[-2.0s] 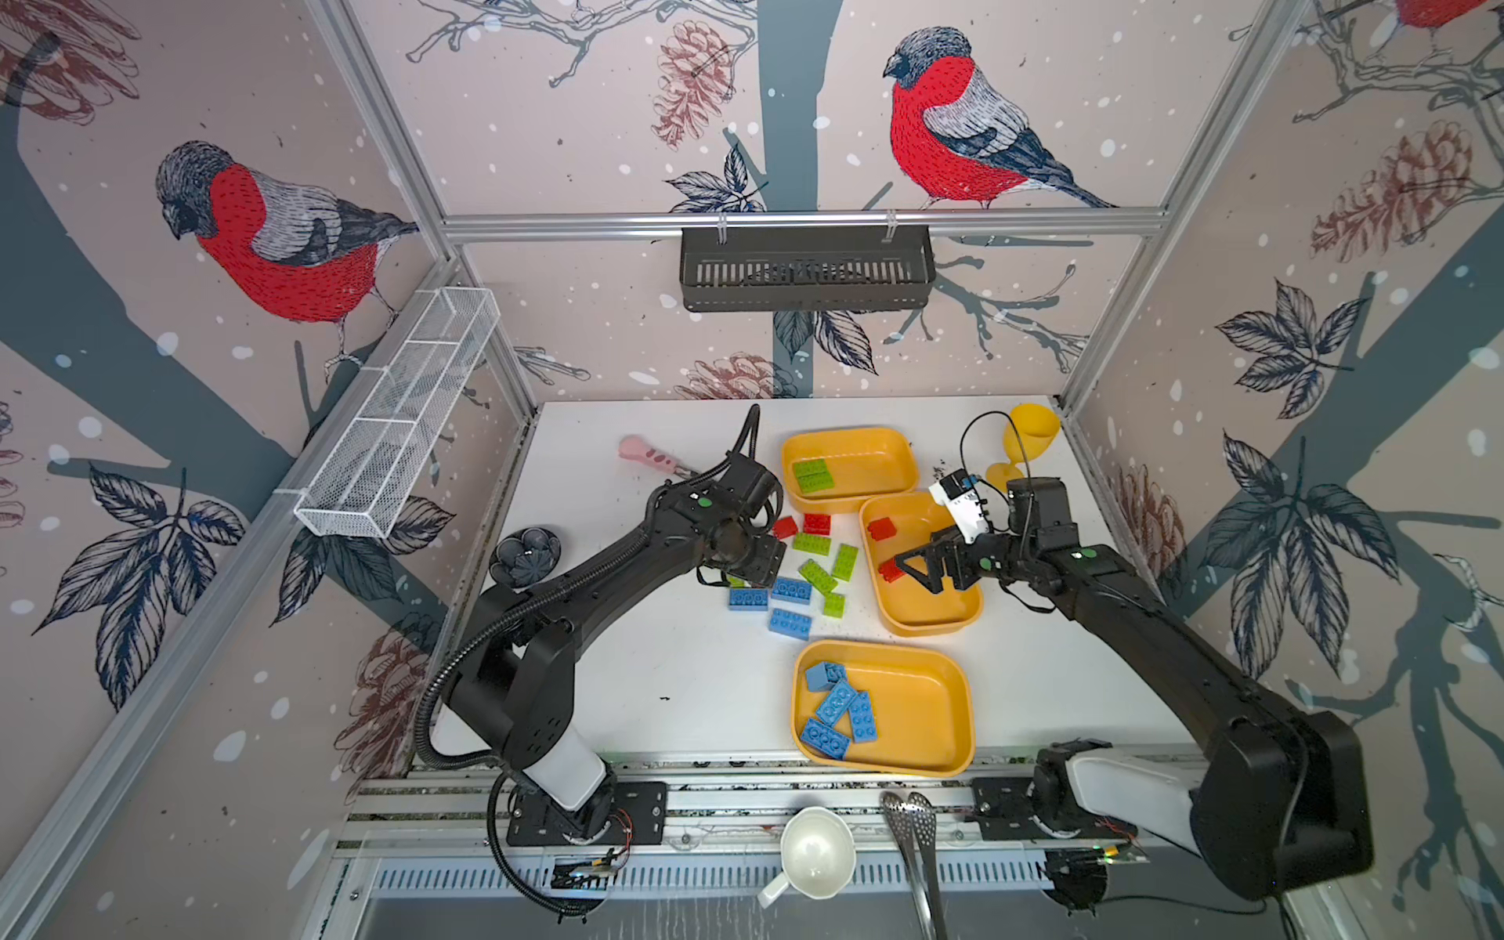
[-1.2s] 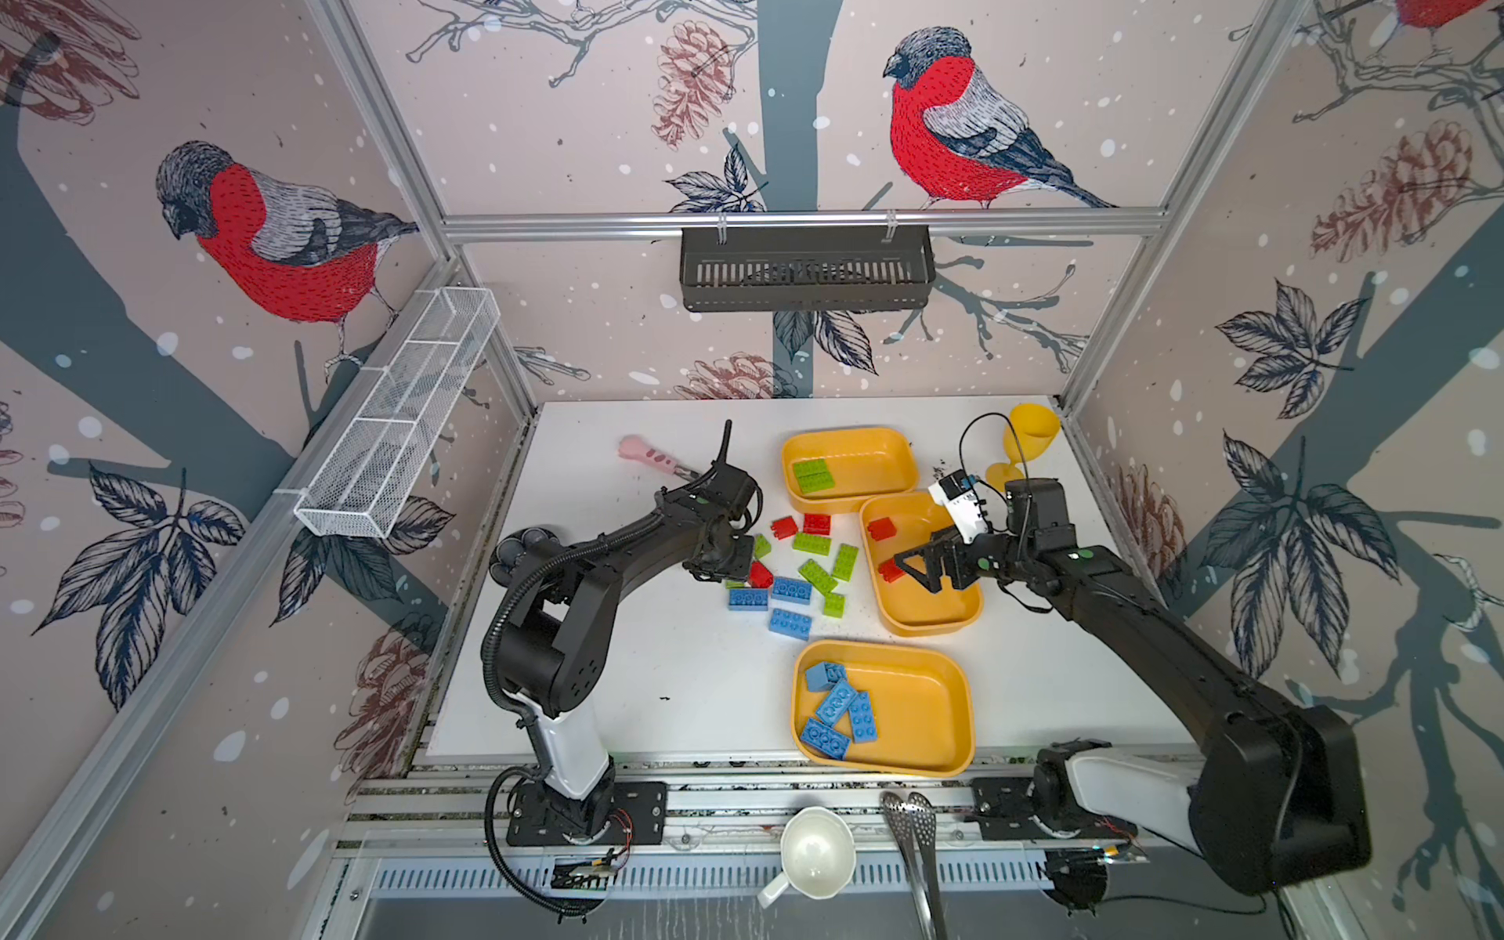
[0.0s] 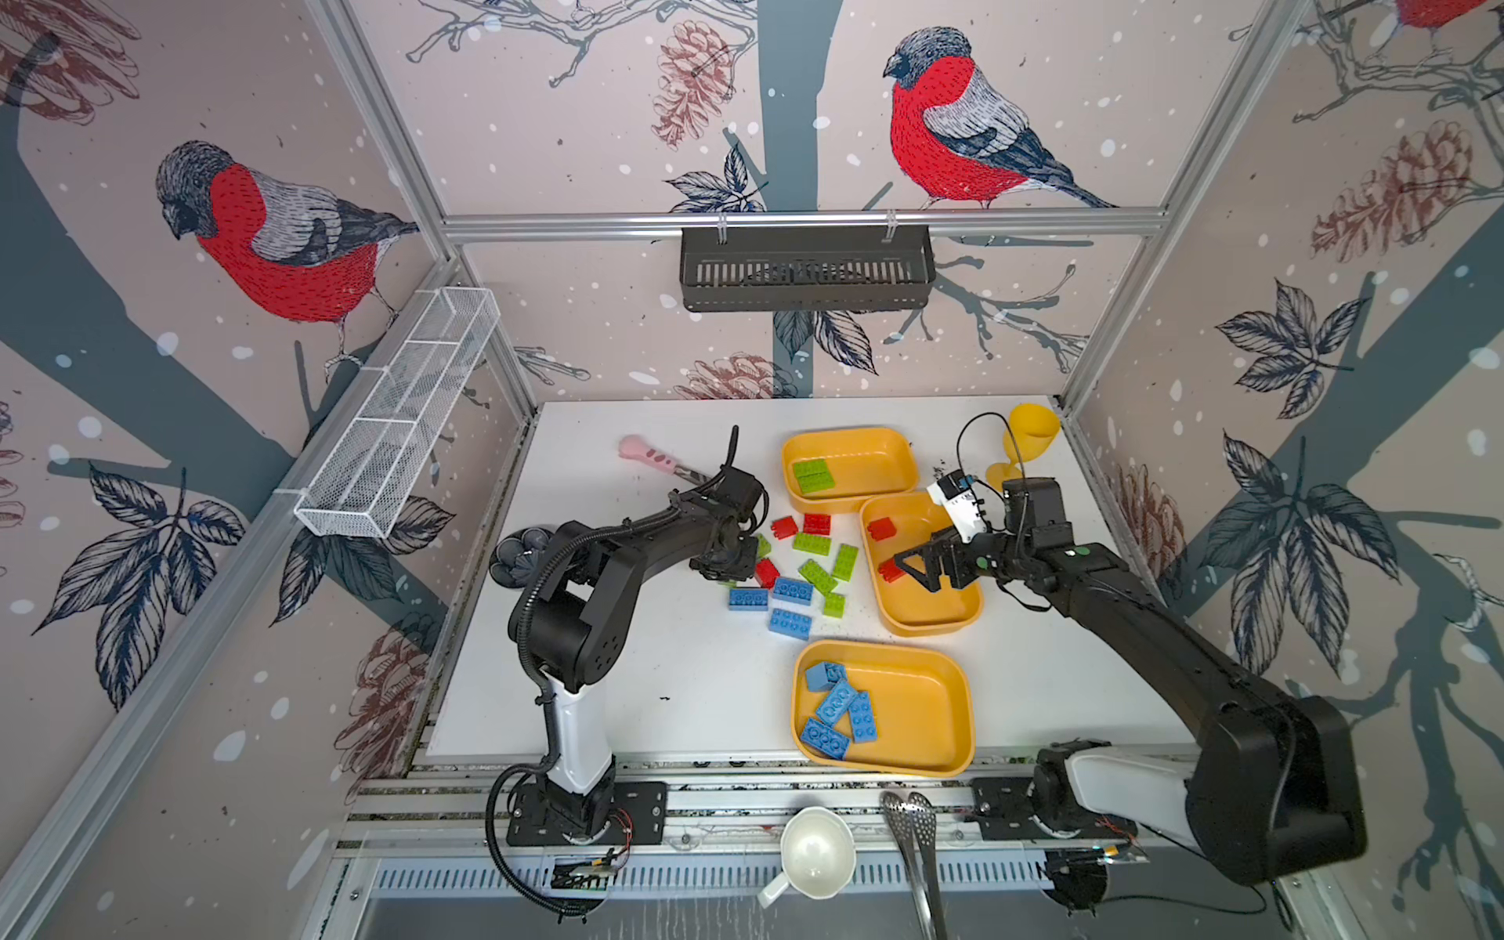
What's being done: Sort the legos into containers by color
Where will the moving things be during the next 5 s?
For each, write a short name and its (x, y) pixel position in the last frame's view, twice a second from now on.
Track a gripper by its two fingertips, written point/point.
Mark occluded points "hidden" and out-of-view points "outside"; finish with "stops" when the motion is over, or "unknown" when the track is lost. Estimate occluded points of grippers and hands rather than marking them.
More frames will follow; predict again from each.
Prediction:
green lego brick: (738, 580) hidden hidden hidden (844, 484) stops
robot's left gripper: (723, 567)/(741, 569) (749, 509)/(766, 511) (815, 467)/(831, 470) (835, 463)/(851, 464) (813, 456)/(843, 457) (762, 513)/(795, 525) (746, 537)/(774, 553) (754, 540)/(767, 548) (780, 498)/(796, 504) (825, 458)/(840, 462) (829, 447)/(855, 452)
robot's right gripper: (897, 557)/(931, 535) (899, 549)/(934, 527) (900, 523)/(934, 503) (905, 517)/(940, 498) (903, 517)/(938, 498) (895, 525)/(929, 503) (892, 536)/(927, 514) (893, 539)/(928, 517) (895, 537)/(930, 515) stops

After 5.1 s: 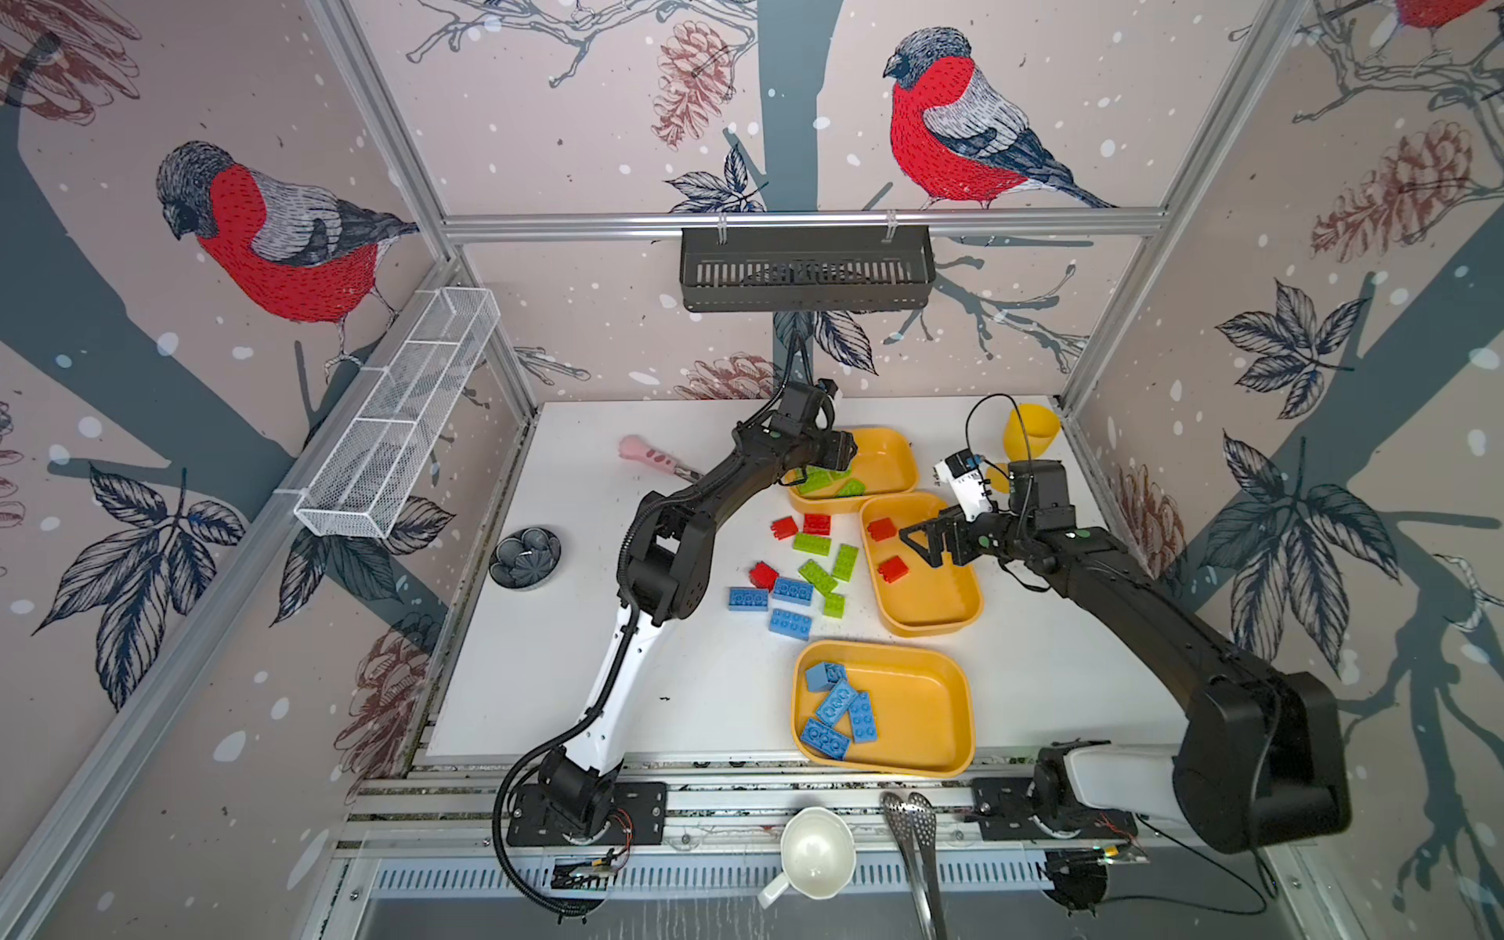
blue lego brick: (747, 599) (747, 599) (747, 599) hidden hidden hidden hidden hidden (872, 674) stops
robot's left gripper: (829, 443)/(857, 449) (798, 473)/(830, 484) (756, 548)/(783, 568) (743, 581)/(758, 610) (746, 591)/(755, 613) (749, 592)/(755, 608) (817, 597)/(825, 615) (866, 665)/(870, 686) (864, 648)/(868, 686) (810, 583)/(822, 622) (763, 532)/(793, 555)

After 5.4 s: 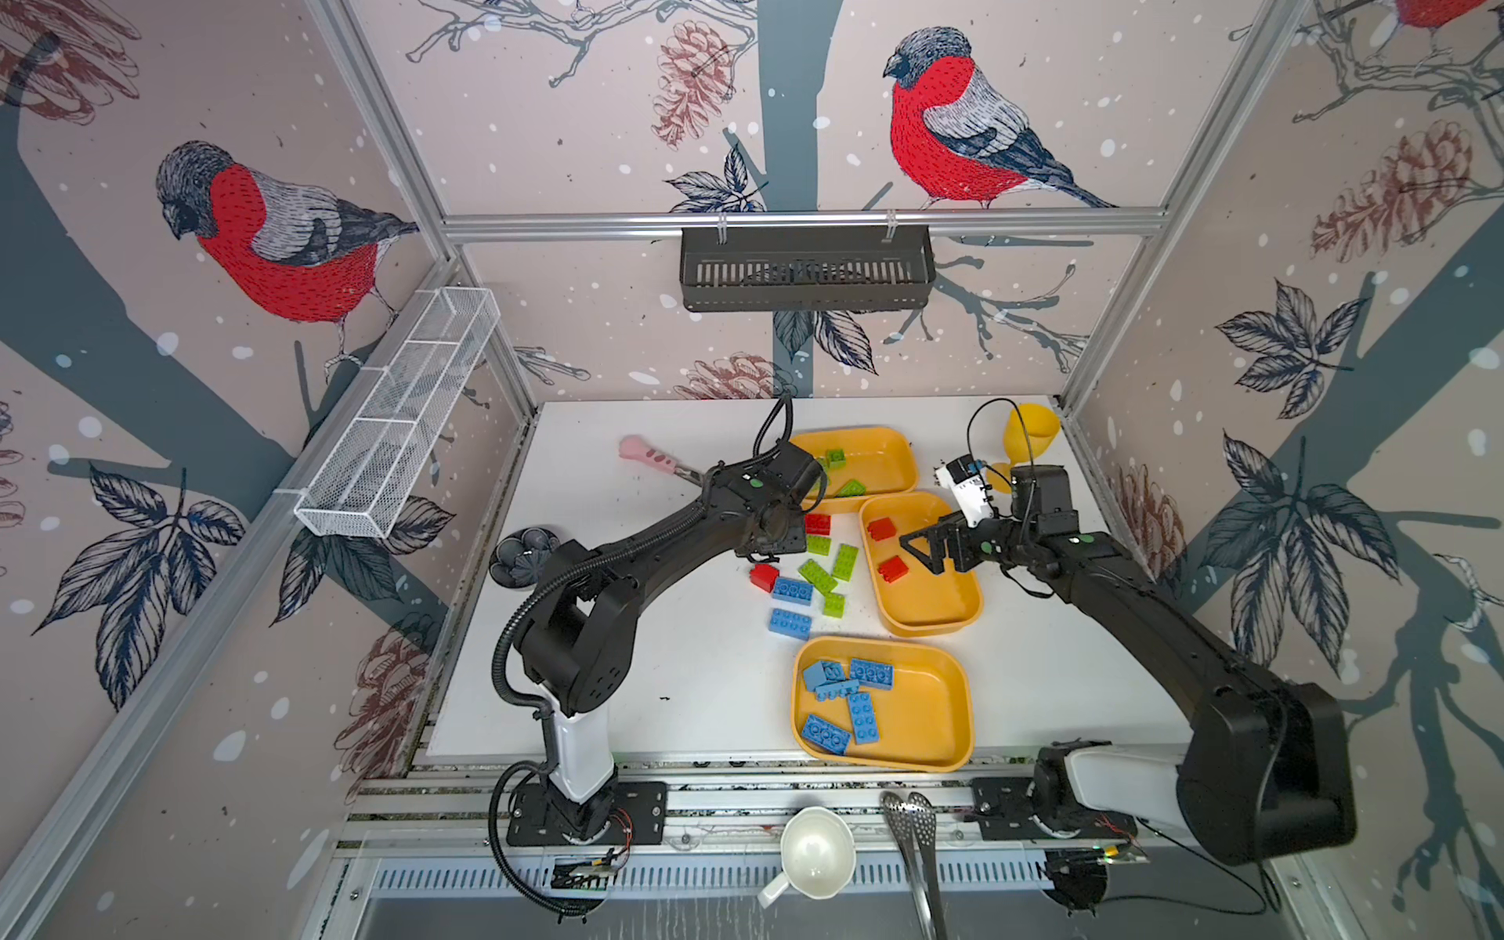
red lego brick: (764, 573) (764, 573) hidden hidden hidden (881, 550) (881, 550) (881, 550) hidden (881, 550) (881, 550)
robot's left gripper: (755, 541)/(791, 538) (753, 571)/(782, 554) (756, 584)/(775, 571) (774, 534)/(792, 527) (860, 526)/(879, 526) (873, 530)/(909, 532) (811, 511)/(867, 518) (727, 507)/(780, 507) (688, 518)/(738, 511) (672, 516)/(722, 508) (656, 517)/(708, 508)
robot's right gripper: (902, 539)/(938, 519) (902, 544)/(937, 523) (901, 546)/(936, 525) (903, 545)/(939, 525) (925, 528)/(966, 510) (930, 527)/(973, 511) (919, 527)/(960, 508) (860, 545)/(890, 510) (812, 556)/(834, 518) (788, 560)/(807, 526) (769, 542)/(782, 508)

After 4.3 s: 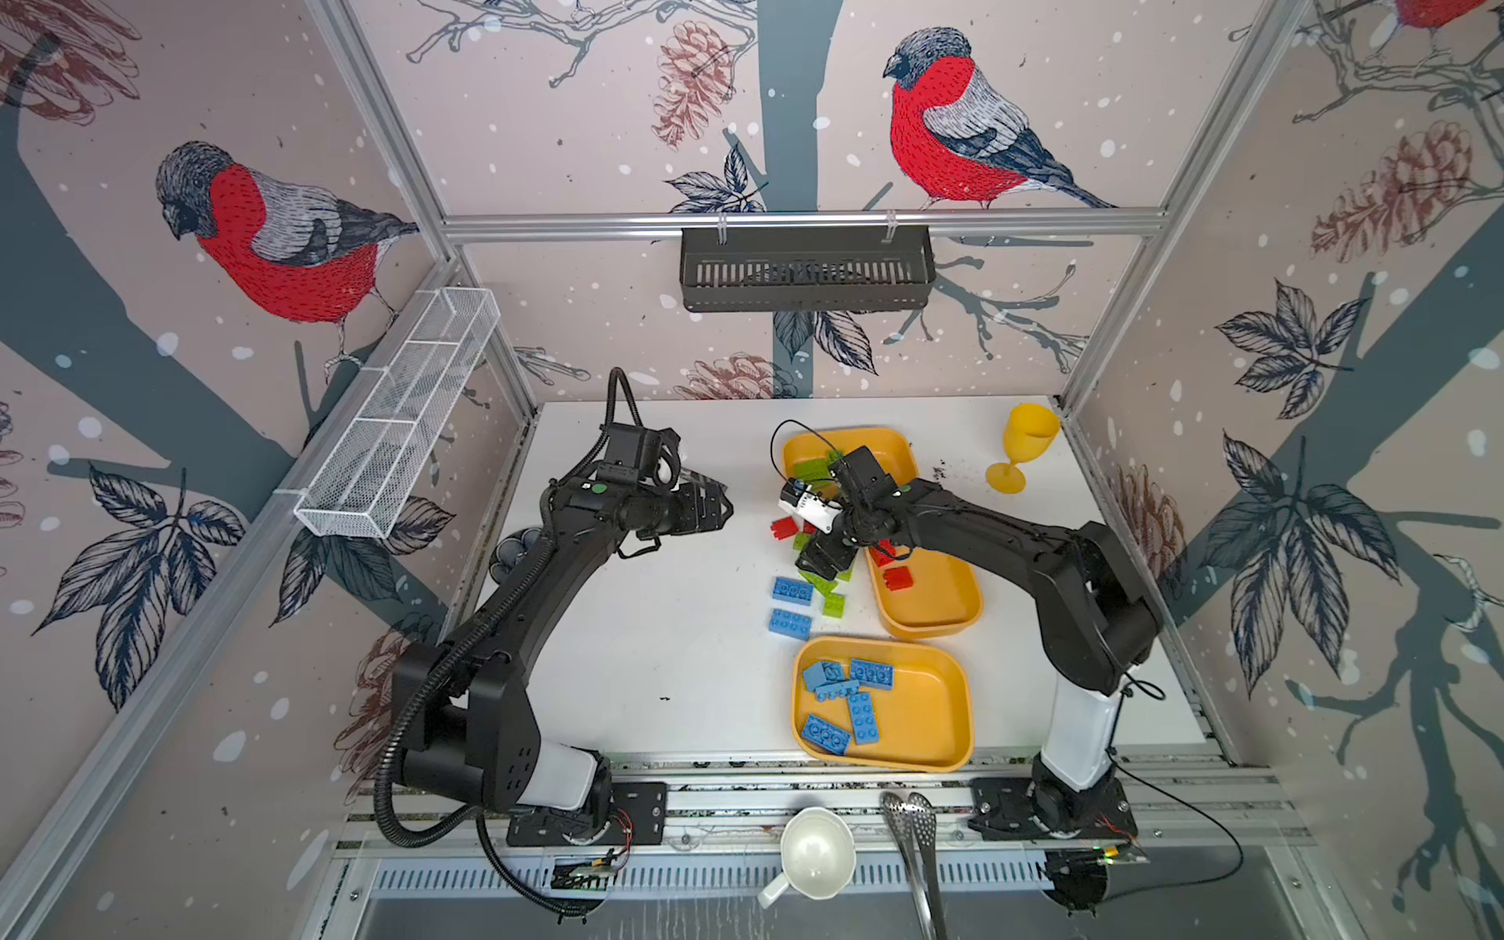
red lego brick: (785, 526) hidden hidden hidden hidden hidden hidden hidden (905, 550) (903, 551) hidden
robot's left gripper: (680, 517)/(730, 509) (662, 514)/(713, 506) (650, 524)/(702, 514) (650, 530)/(701, 520) (654, 533)/(704, 523) (655, 533)/(705, 523) (657, 534)/(706, 524) (677, 524)/(721, 514) stops
robot's right gripper: (797, 561)/(818, 526) (778, 554)/(793, 521) (763, 537)/(776, 505) (767, 546)/(781, 516) (766, 559)/(780, 530) (771, 549)/(785, 523) (773, 543)/(780, 530) (830, 518)/(840, 506) (902, 530)/(916, 524) (860, 520)/(886, 505) (785, 570)/(803, 543)

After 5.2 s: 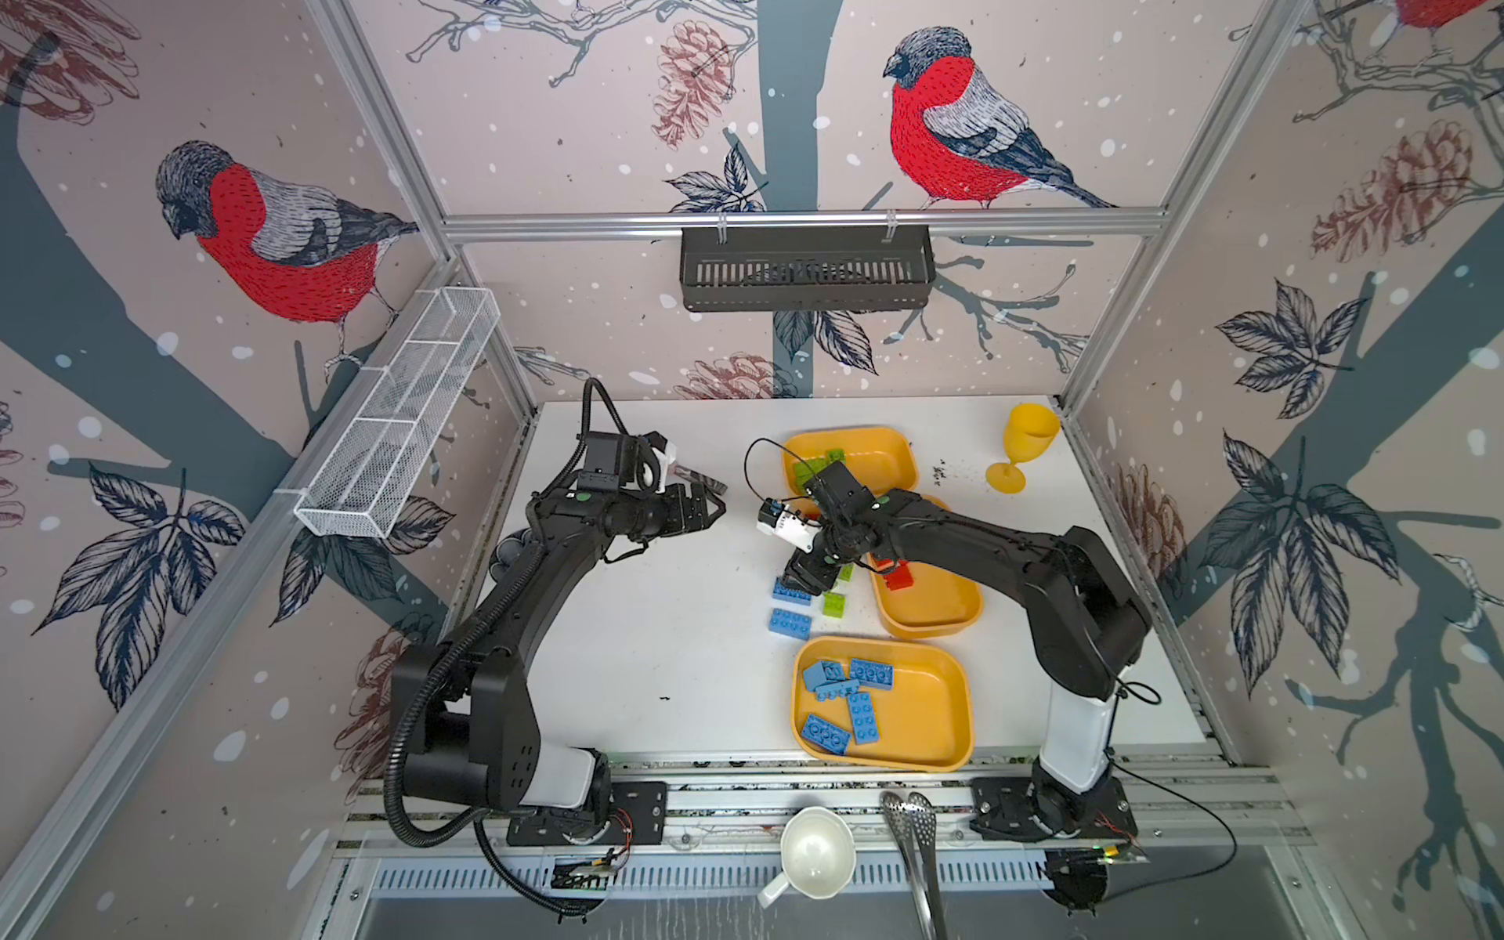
blue lego brick: (792, 590) (792, 590) (804, 584) (833, 569) (887, 651) (894, 703) stops
blue lego brick: (790, 623) (790, 623) (790, 623) (790, 623) (790, 623) (790, 623) (790, 623) (790, 623) (790, 620) (815, 580) hidden
robot's right gripper: (782, 581)/(796, 555) (790, 597)/(798, 576) (788, 595)/(793, 582) (823, 567)/(830, 553) (882, 665)/(884, 647) (888, 711)/(889, 674) (813, 629)/(824, 590) (780, 623)/(789, 588) (784, 626)/(788, 606) (810, 588)/(814, 572) (895, 681)/(897, 661)

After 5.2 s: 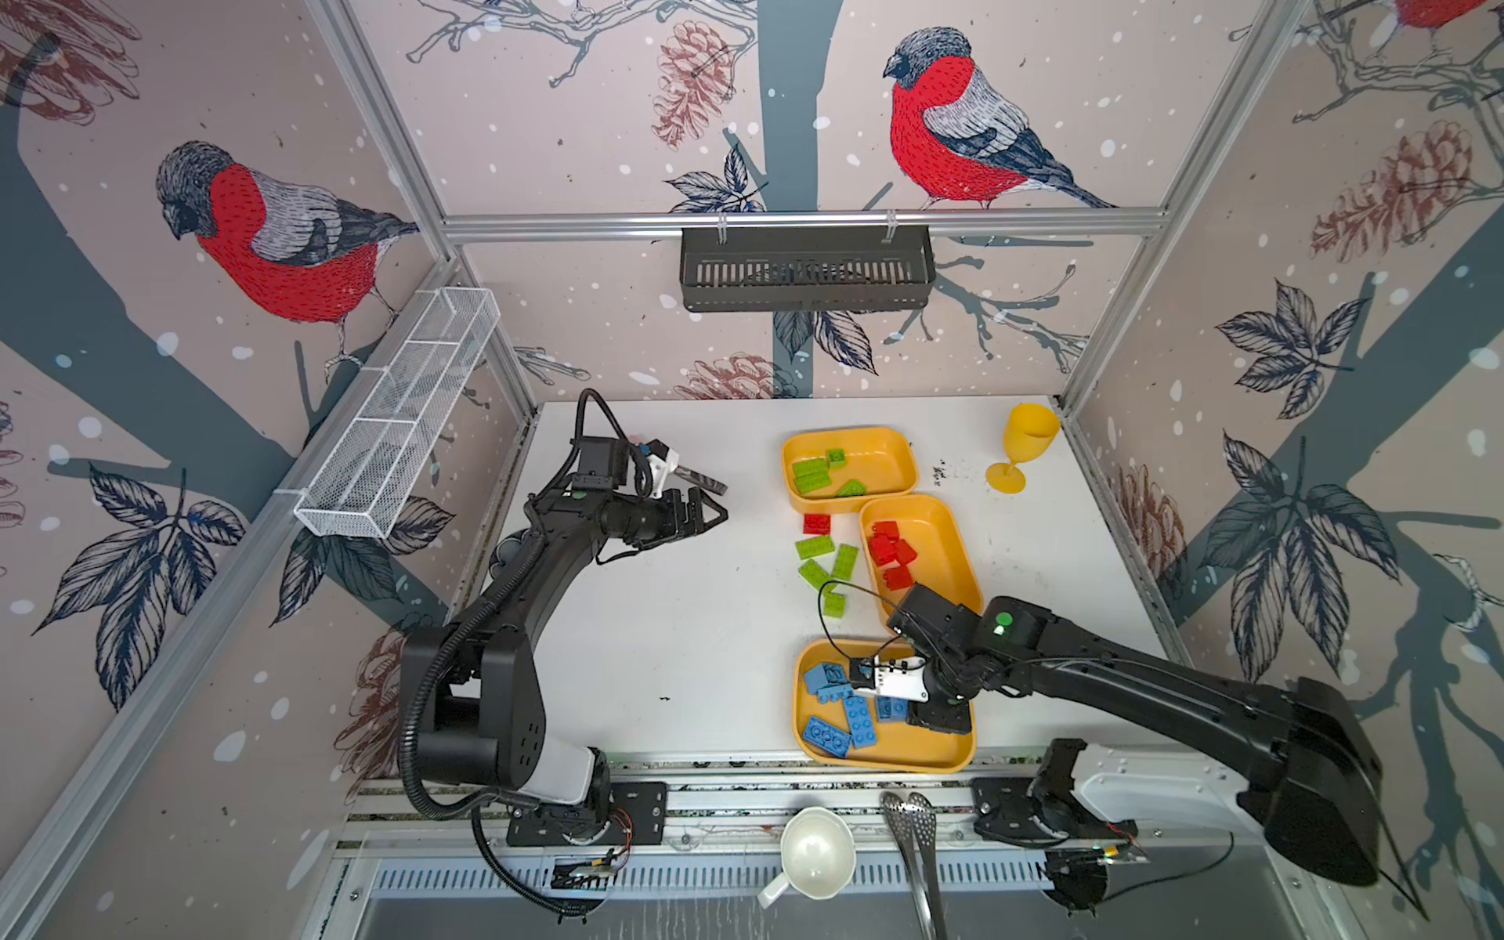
long green lego brick: (815, 576) (815, 576) hidden hidden hidden hidden hidden hidden hidden hidden (874, 475)
robot's right gripper: (904, 718)/(903, 697) (875, 680)/(880, 636) (817, 585)/(842, 559) (807, 583)/(829, 563) (802, 568)/(816, 554) (804, 587)/(818, 572) (776, 592)/(790, 576) (774, 599)/(797, 576) (790, 590)/(808, 573) (821, 538)/(832, 529) (860, 465)/(872, 458)

